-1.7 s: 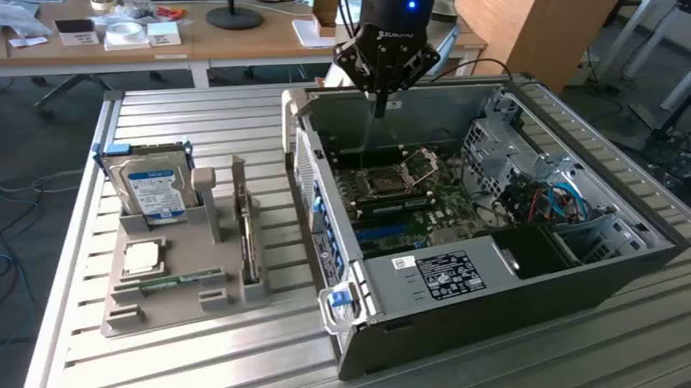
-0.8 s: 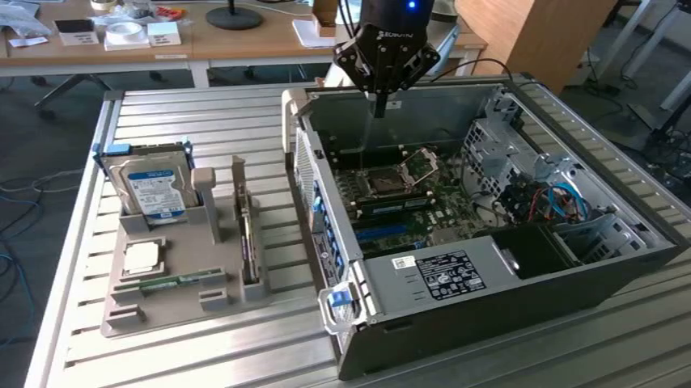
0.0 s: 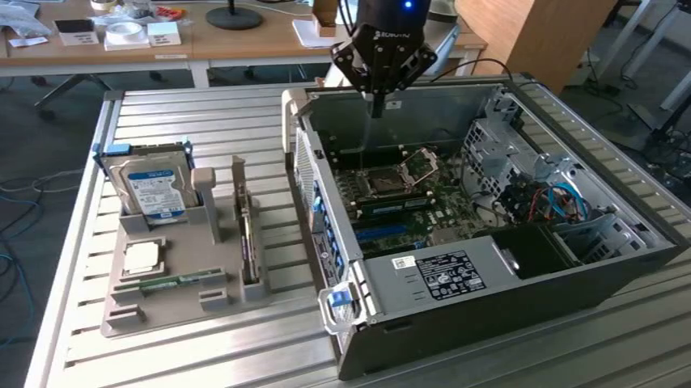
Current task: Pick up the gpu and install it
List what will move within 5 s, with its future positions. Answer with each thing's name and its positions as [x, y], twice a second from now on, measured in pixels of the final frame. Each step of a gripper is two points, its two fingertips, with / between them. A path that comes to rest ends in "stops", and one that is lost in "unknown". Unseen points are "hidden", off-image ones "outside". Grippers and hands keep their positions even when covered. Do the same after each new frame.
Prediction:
black two-finger gripper: [374, 116]/[379, 116] [369, 117]/[374, 117] [366, 117]/[370, 117] [364, 117]/[368, 117] [362, 118]/[366, 118] [359, 118]/[364, 118] [357, 119]/[361, 119] [353, 119]/[358, 119] [350, 119]/[355, 119] [347, 119]/[352, 119] [343, 120]/[349, 120]

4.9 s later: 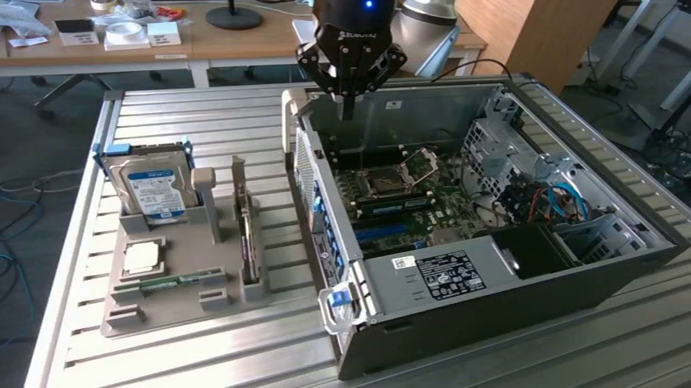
black two-finger gripper: [344, 120]/[350, 120] [340, 120]/[345, 120] [335, 120]/[340, 120] [333, 120]/[337, 120] [332, 120]/[336, 120] [330, 120]/[335, 120] [329, 121]/[334, 121] [327, 121]/[332, 121] [323, 121]/[327, 121] [318, 122]/[323, 122] [312, 122]/[318, 122]

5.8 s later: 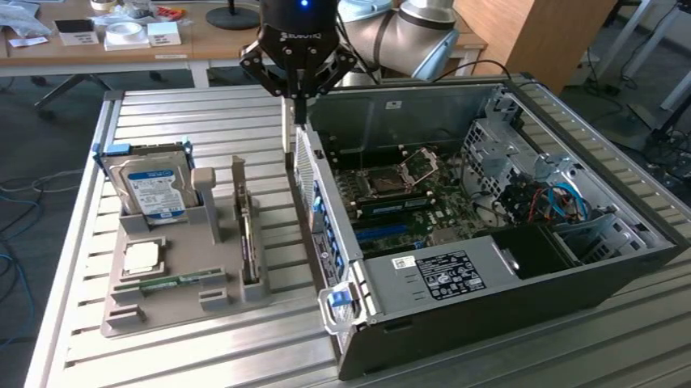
black two-finger gripper: [298, 123]/[303, 123] [293, 123]/[299, 123] [288, 124]/[294, 124] [283, 124]/[289, 124] [279, 125]/[284, 125] [277, 125]/[282, 125] [275, 125]/[281, 125] [273, 125]/[279, 125] [263, 126]/[269, 126] [256, 127]/[262, 127] [250, 127]/[256, 127]

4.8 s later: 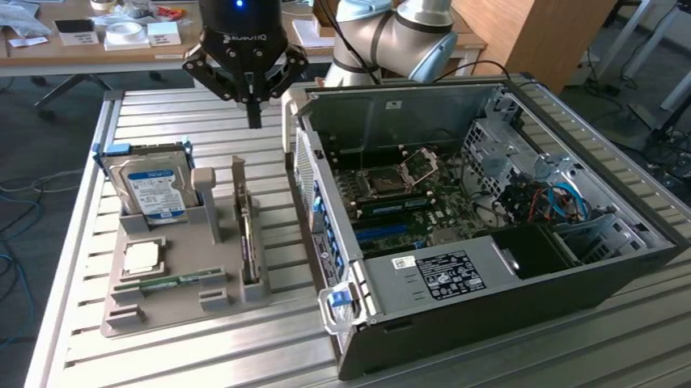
black two-finger gripper: [252, 127]/[258, 127] [247, 128]/[254, 128] [243, 128]/[249, 128] [239, 128]/[245, 128] [238, 128]/[243, 128] [236, 129]/[242, 129] [234, 131]/[241, 131] [233, 138]/[240, 138] [232, 144]/[238, 144] [230, 150]/[236, 150] [228, 154]/[235, 154]

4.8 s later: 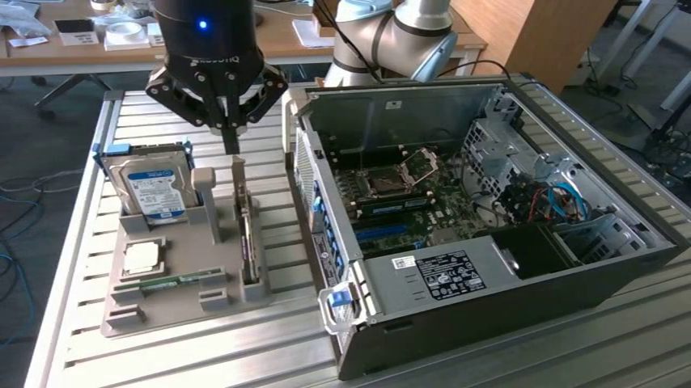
black two-finger gripper: [229, 153]/[235, 153] [227, 155]/[234, 155] [225, 157]/[232, 156] [222, 160]/[230, 158] [222, 162]/[229, 160] [221, 163]/[229, 162] [221, 163]/[229, 162] [221, 163]/[228, 162] [219, 163]/[229, 162] [215, 164]/[233, 162] [209, 164]/[239, 161]

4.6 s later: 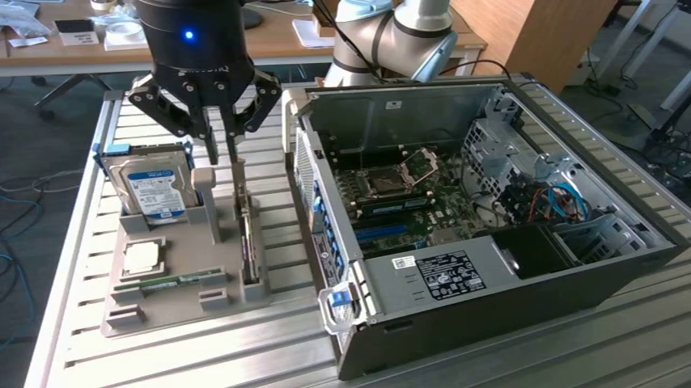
black two-finger gripper: [214, 164]/[234, 162] [208, 164]/[240, 161] [204, 165]/[243, 162] [205, 167]/[244, 164] [205, 169]/[244, 166] [206, 172]/[245, 168] [206, 173]/[245, 170] [207, 175]/[245, 172] stops

